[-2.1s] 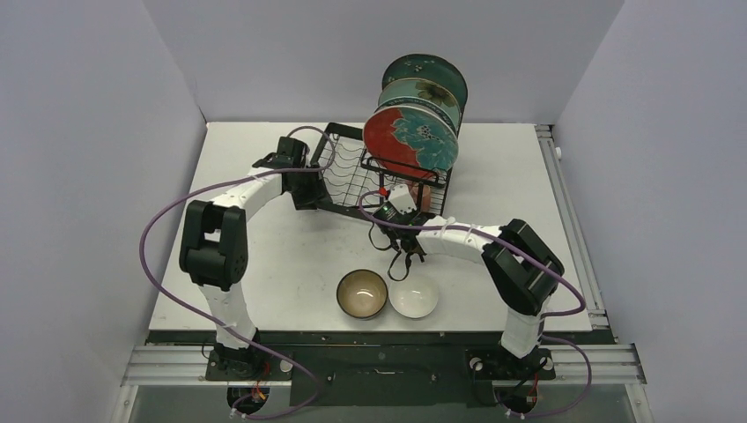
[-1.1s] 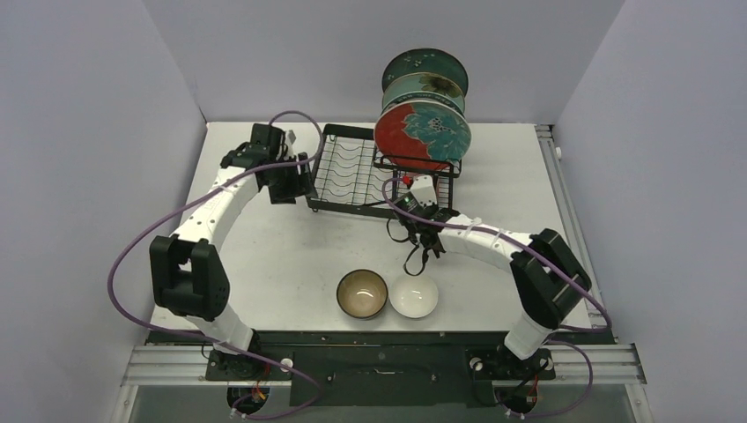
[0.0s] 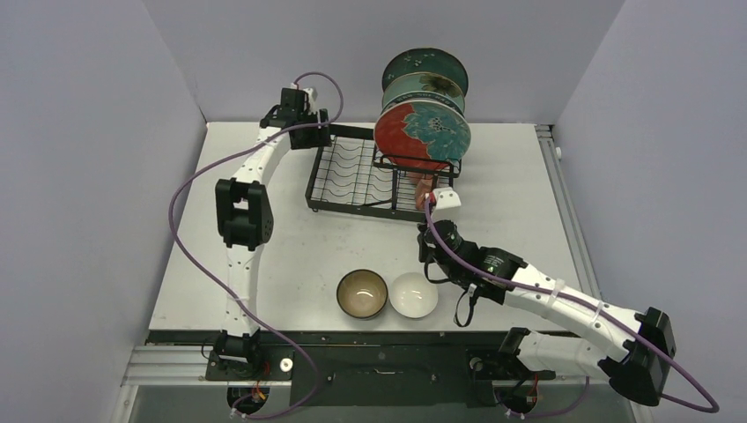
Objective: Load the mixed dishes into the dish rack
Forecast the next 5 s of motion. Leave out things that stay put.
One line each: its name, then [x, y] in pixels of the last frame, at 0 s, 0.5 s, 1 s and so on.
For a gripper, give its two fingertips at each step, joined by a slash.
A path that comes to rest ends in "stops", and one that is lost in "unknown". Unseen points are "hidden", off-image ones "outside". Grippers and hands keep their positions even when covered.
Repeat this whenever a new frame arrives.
black wire dish rack with plates and cups: [384, 167] [384, 167] [385, 169] [387, 174] [389, 180] [390, 185] [391, 183] [391, 180] [393, 176] [402, 172] [412, 174]
robot's left gripper: [312, 145]/[330, 142] [321, 151]/[327, 150] [320, 151]/[320, 151] [317, 159]/[317, 159] [313, 176]/[313, 176] [310, 190]/[310, 190] [310, 196]/[310, 196] [313, 198]/[313, 198] [318, 208]/[319, 208] [337, 219]/[340, 218] [359, 227]/[366, 226]
robot's right gripper: [418, 238]/[418, 238] [421, 245]/[421, 245] [422, 250]/[422, 250] [433, 243]/[433, 243] [439, 234]/[439, 234] [438, 227]/[438, 227] [441, 229]/[441, 229] [441, 217]/[441, 217] [441, 200]/[441, 200] [444, 189]/[444, 189] [450, 190]/[450, 190]

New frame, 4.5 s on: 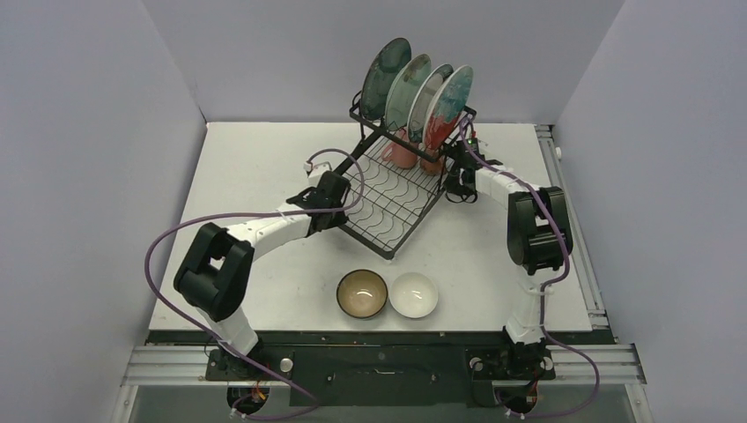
black wire dish rack with plates and cups: [403, 172] [413, 174] [415, 175] [400, 171] [388, 167] [389, 169] [391, 174] stops
robot's left gripper: [340, 220]/[344, 219] [361, 228]/[368, 226] [372, 238]/[382, 236] [374, 249]/[385, 246] [371, 251]/[383, 246] [371, 251]/[383, 247] [396, 279]/[413, 282] [382, 261]/[403, 267] [339, 220]/[363, 221] [322, 213]/[346, 215] [333, 212]/[341, 212]
robot's right gripper: [445, 189]/[445, 189] [450, 190]/[450, 190] [454, 192]/[454, 192] [443, 188]/[443, 188] [433, 182]/[433, 182] [435, 180]/[439, 181] [438, 181]/[443, 183] [436, 188]/[442, 190] [448, 206]/[454, 208] [438, 241]/[445, 242] [433, 250]/[439, 252]

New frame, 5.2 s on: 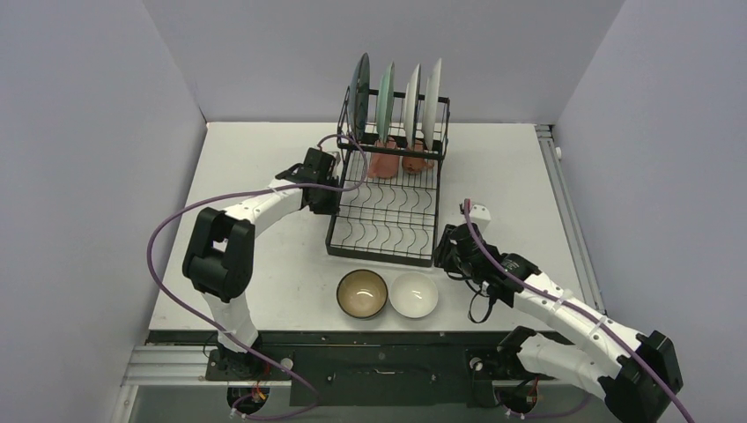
robot's left gripper: [336, 212]/[338, 212] [338, 213]/[338, 213] [341, 215]/[341, 215] [343, 222]/[343, 222] [343, 229]/[343, 229] [361, 246]/[373, 245] [353, 238]/[375, 237] [342, 227]/[371, 228] [336, 246]/[360, 244] [331, 270]/[353, 264] [318, 288]/[347, 284]
robot's right gripper: [434, 254]/[440, 256] [431, 266]/[435, 267] [434, 268]/[434, 268] [442, 264]/[442, 264] [446, 246]/[446, 246] [448, 223]/[448, 223] [447, 221]/[448, 222] [443, 208]/[446, 209] [443, 221]/[454, 223] [449, 237]/[462, 240] [453, 241]/[468, 245]

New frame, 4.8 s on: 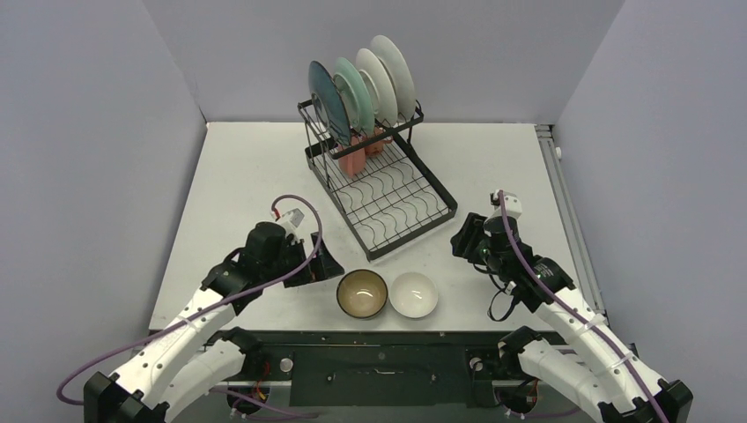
brown bowl with dark rim: [362, 293] [362, 293] [362, 293] [360, 295] [357, 295] [353, 288] [353, 282] [350, 280] stops
robot's left gripper: [317, 275]/[342, 269] [318, 294]/[350, 291] [328, 294]/[351, 293] [344, 297]/[346, 297] [338, 296]/[339, 296] [340, 288]/[340, 287] [341, 282]/[341, 282] [340, 282]/[340, 282] [338, 279]/[339, 279] [338, 272]/[339, 272] [339, 272]/[340, 272]
robot's right gripper: [453, 240]/[467, 243] [453, 242]/[468, 246] [456, 248]/[469, 251] [456, 249]/[468, 253] [443, 247]/[462, 251] [425, 246]/[446, 251] [391, 266]/[410, 269] [366, 275]/[386, 277] [363, 266]/[380, 274] [358, 270]/[376, 282] [356, 268]/[370, 281]

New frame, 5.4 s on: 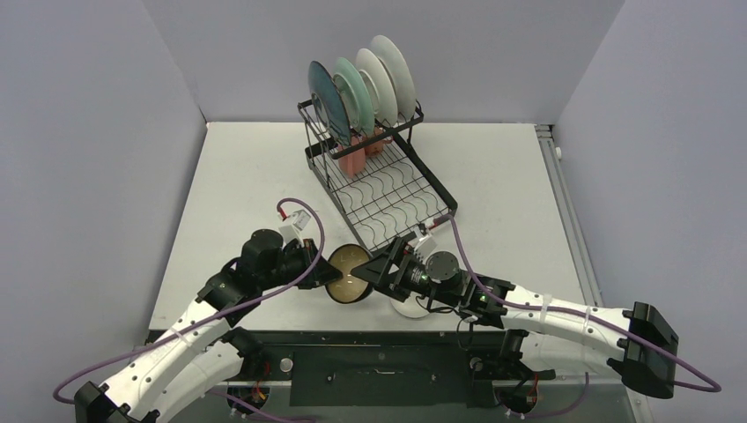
brown bowl with dark rim: [349, 273] [351, 274] [353, 275] [355, 274] [361, 274] [370, 268] [386, 241] [400, 215] [405, 196] [409, 178] [402, 177]
robot's left gripper: [341, 272]/[341, 272] [342, 273]/[343, 273] [343, 274]/[344, 274] [344, 275]/[345, 275] [344, 275]/[348, 274] [341, 269]/[351, 268] [333, 261]/[346, 261] [325, 263]/[338, 266] stops
robot's right gripper: [352, 272]/[365, 284] [355, 272]/[368, 283] [356, 274]/[369, 282] [357, 274]/[370, 282] [358, 276]/[371, 284] [372, 267]/[387, 274] [385, 242]/[402, 249] [400, 218]/[420, 221] [410, 197]/[430, 196] [416, 162]/[416, 162] [418, 173]/[419, 173]

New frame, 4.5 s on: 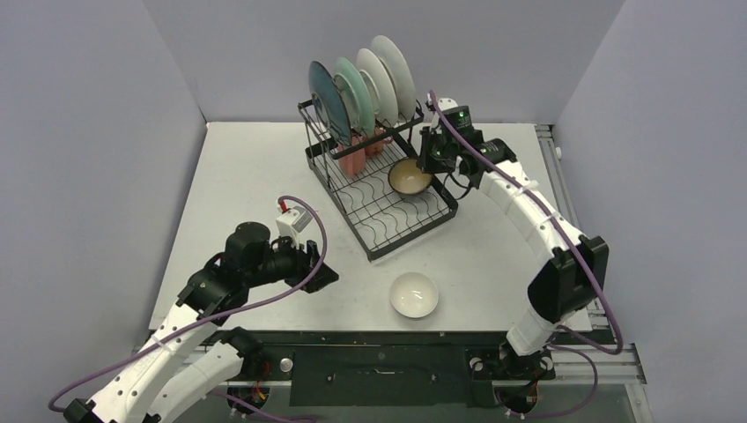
brown bowl with dark rim: [410, 178] [403, 177] [396, 176] [396, 176] [396, 176] [396, 176] [399, 182] [400, 186] [398, 218] [383, 241] [372, 249]
robot's left gripper: [325, 268]/[337, 274] [324, 267]/[337, 274] [324, 267]/[337, 274] [322, 266]/[338, 275] [320, 266]/[338, 274] [319, 264]/[337, 273] [318, 264]/[338, 272] [319, 248]/[341, 254] [324, 244]/[346, 246] [335, 246]/[358, 246] [343, 244]/[359, 242]
robot's right gripper: [417, 165]/[417, 165] [418, 173]/[419, 173] [411, 171]/[424, 173] [402, 172]/[420, 179] [403, 173]/[417, 181] [409, 184]/[410, 185] [413, 191]/[414, 191] [420, 189]/[421, 189] [420, 215]/[421, 215] [405, 234]/[406, 233] [395, 239]/[396, 239]

